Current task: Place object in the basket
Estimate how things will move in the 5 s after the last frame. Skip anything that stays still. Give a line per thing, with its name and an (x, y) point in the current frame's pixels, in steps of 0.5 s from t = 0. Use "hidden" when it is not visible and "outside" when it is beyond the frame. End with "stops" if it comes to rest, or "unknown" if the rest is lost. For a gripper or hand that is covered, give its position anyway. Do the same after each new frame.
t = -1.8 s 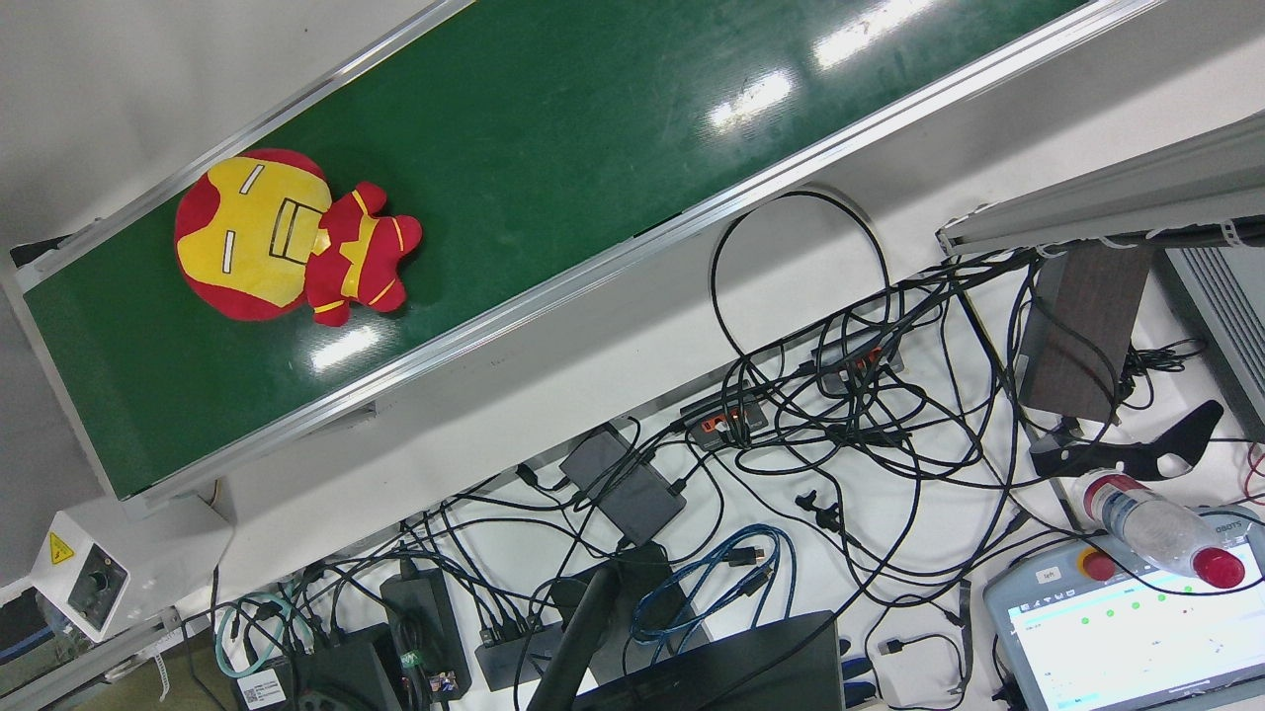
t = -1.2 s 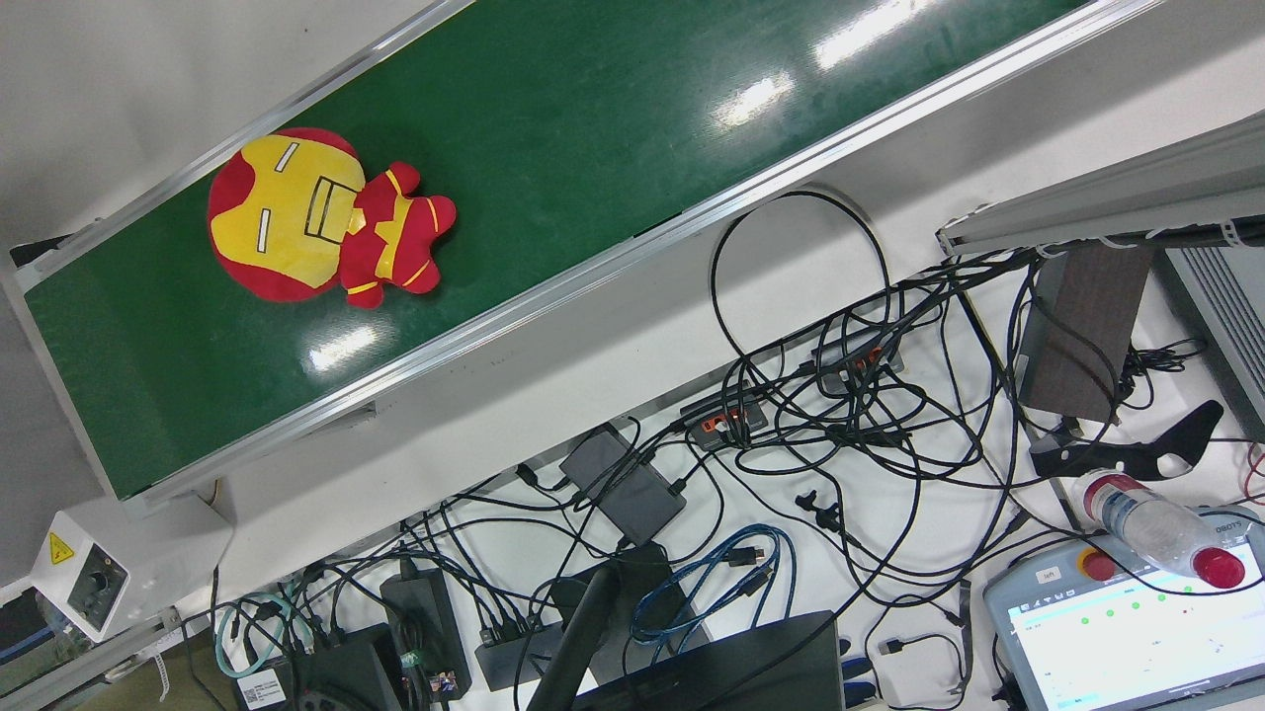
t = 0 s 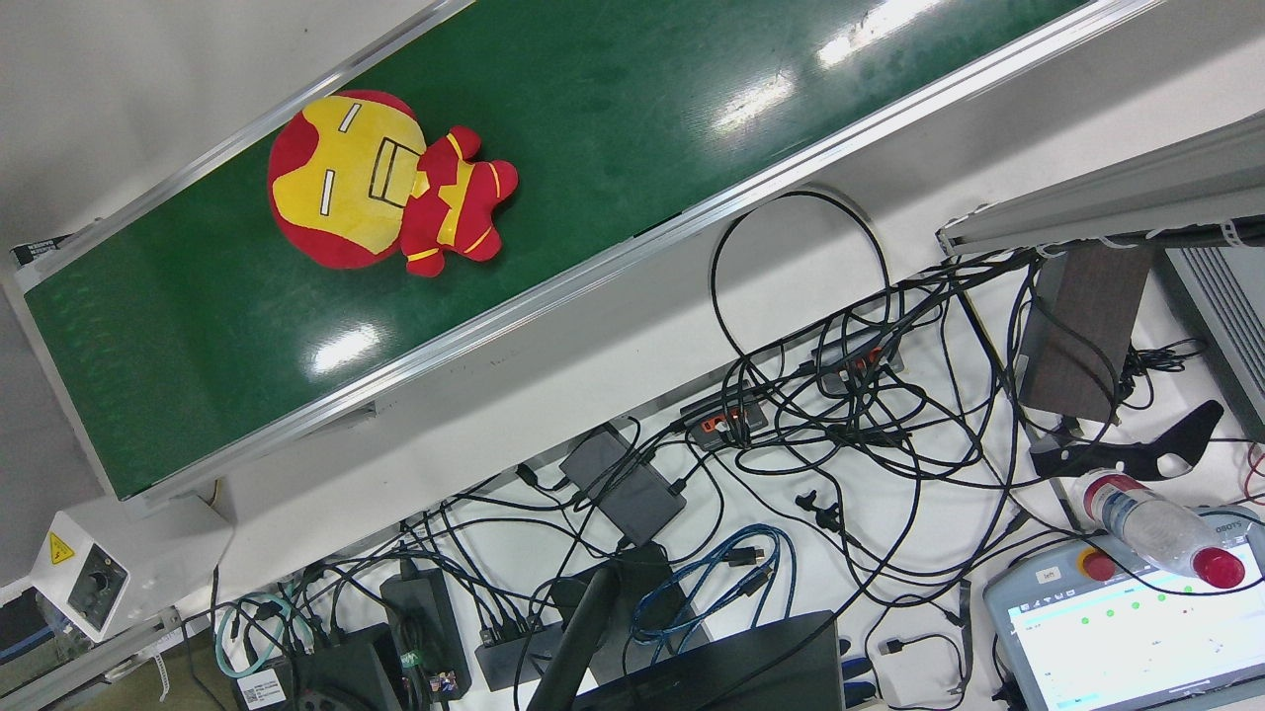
red and yellow Iron Man plush: (385, 184) (410, 170) (437, 154) (465, 138) (493, 122) (523, 105) (553, 88) (584, 70) (615, 53) (647, 35) (679, 16)

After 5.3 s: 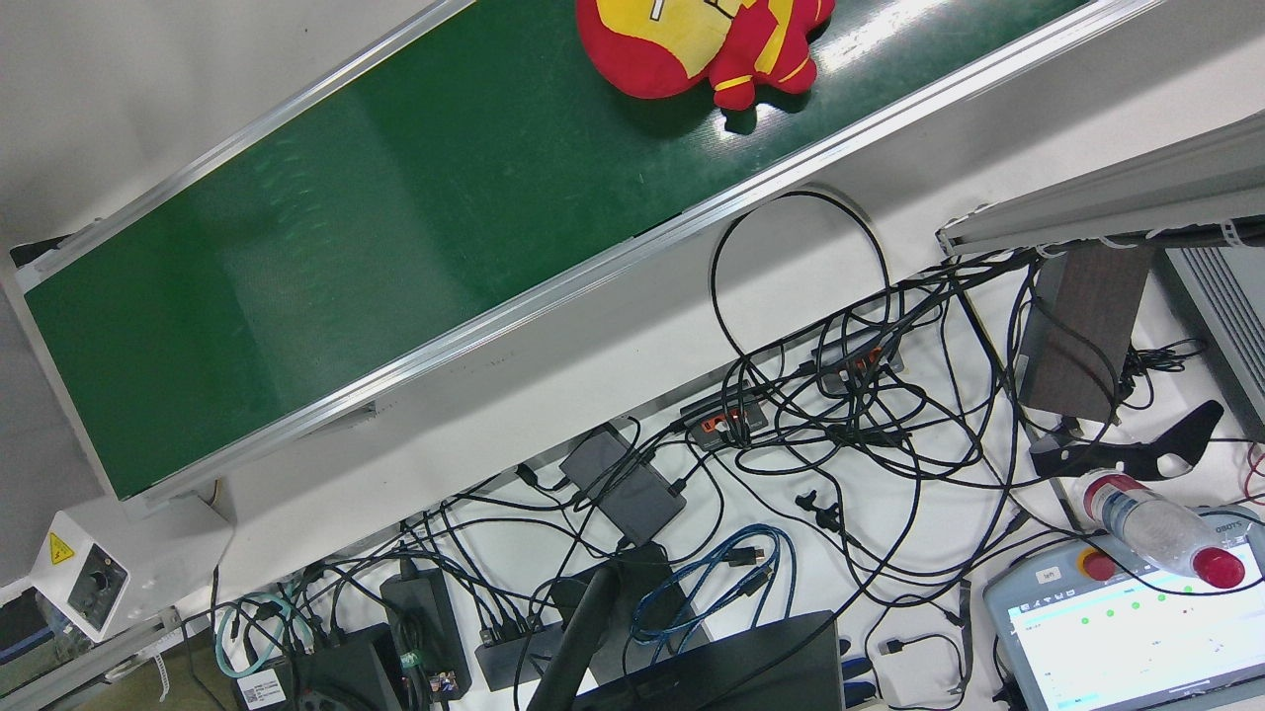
red and yellow Iron Man plush: (698, 6) (732, 2) (767, 0) (801, 0) (830, 0) hidden hidden hidden hidden hidden hidden

